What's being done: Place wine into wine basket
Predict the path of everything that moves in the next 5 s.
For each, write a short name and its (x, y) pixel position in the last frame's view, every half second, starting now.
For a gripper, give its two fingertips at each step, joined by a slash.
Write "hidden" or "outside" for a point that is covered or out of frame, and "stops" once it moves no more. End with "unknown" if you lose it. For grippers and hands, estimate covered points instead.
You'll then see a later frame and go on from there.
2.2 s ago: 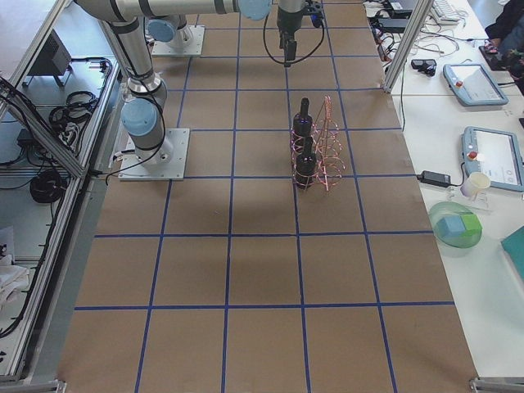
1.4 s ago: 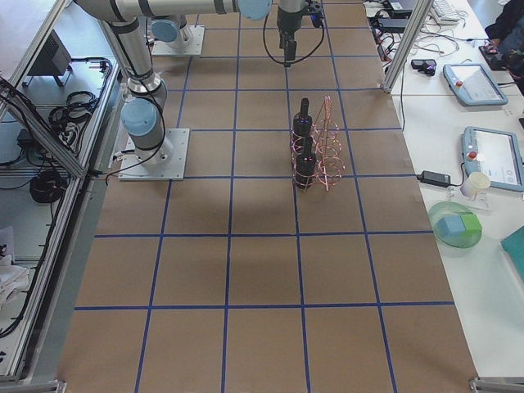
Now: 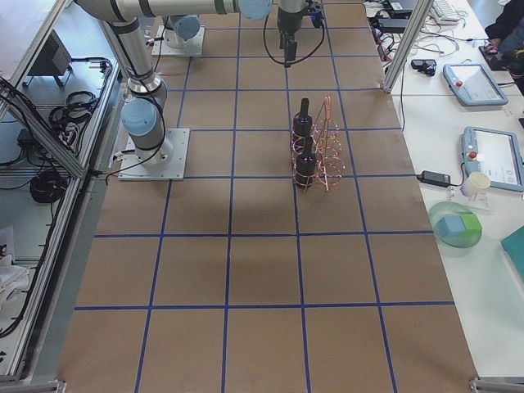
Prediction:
dark wine bottle: hidden hidden hidden hidden hidden hidden hidden hidden (278, 7) (270, 22) (256, 42)
robot's left gripper: outside outside outside outside outside outside outside outside outside outside (255, 16)/(257, 20)

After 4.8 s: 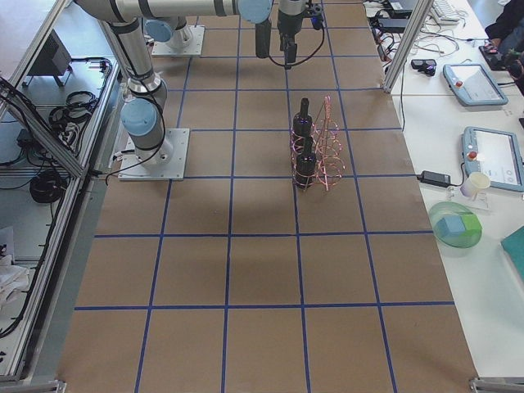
dark wine bottle: (263, 35) (250, 50) stops
robot's left gripper: (264, 5)/(266, 9) (250, 23)/(252, 27) (249, 25)/(251, 30) (250, 26)/(252, 30) (251, 27)/(253, 32) (251, 27)/(254, 32) (258, 2)/(263, 13) outside outside stops
robot's right gripper: (283, 52)/(287, 69) (284, 50)/(288, 68) (286, 51)/(290, 68) (286, 52)/(291, 69) (285, 52)/(290, 70) (285, 52)/(290, 69) (285, 53)/(289, 70) (284, 52)/(288, 69) (281, 37)/(284, 53) (271, 19)/(275, 33) (259, 15)/(261, 28)

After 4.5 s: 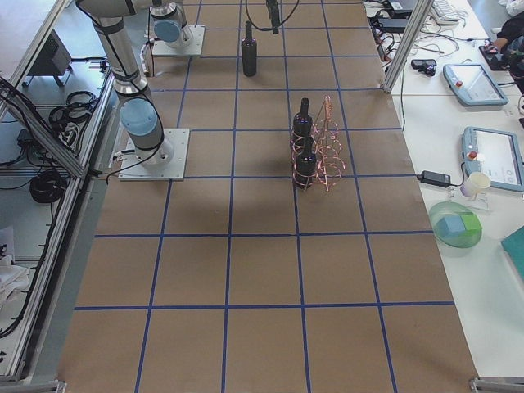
dark wine bottle: (249, 53) (249, 53) (249, 53) (249, 53) (249, 53) (249, 53) (249, 53) (253, 52) (256, 52) (260, 51) (277, 64)
robot's right gripper: (272, 19)/(275, 34) (260, 15)/(261, 28) (255, 17)/(256, 29) (253, 21)/(253, 33) (252, 23)/(251, 35) (251, 27)/(250, 38) (251, 28)/(249, 37) (250, 29)/(249, 37) (250, 32)/(249, 36) (261, 31)/(261, 35) (280, 37)/(281, 42)

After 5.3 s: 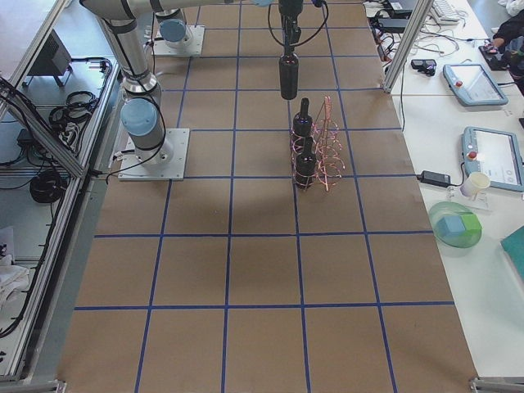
dark wine bottle: (288, 72) (281, 83) (275, 94) (286, 106) (298, 117) (301, 123) (304, 126) (306, 129) (308, 131) (308, 133) (308, 135)
robot's right gripper: (288, 46)/(291, 51) (280, 54)/(283, 59) (276, 66)/(279, 72) (288, 88)/(292, 94) (299, 90)/(303, 97) (302, 95)/(307, 102) (309, 96)/(313, 103) (311, 103)/(316, 109) (311, 104)/(316, 111) (311, 107)/(315, 113) (311, 110)/(315, 116)

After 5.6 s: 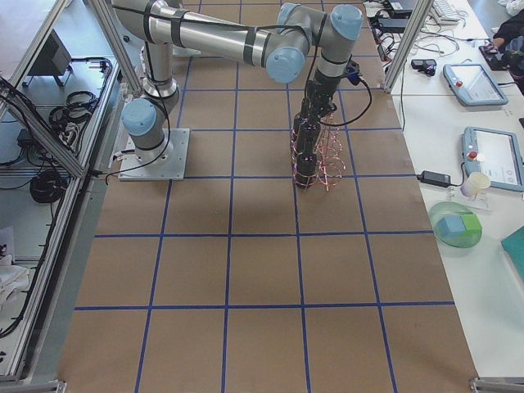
robot's right gripper: (312, 114)/(316, 120) (312, 116)/(316, 122) (312, 114)/(316, 120) (312, 118)/(316, 124) (311, 120)/(315, 126) (307, 123)/(311, 129) (304, 118)/(312, 130) (300, 101)/(312, 119) (294, 76)/(300, 92) (291, 54)/(296, 70) (291, 49)/(295, 66)

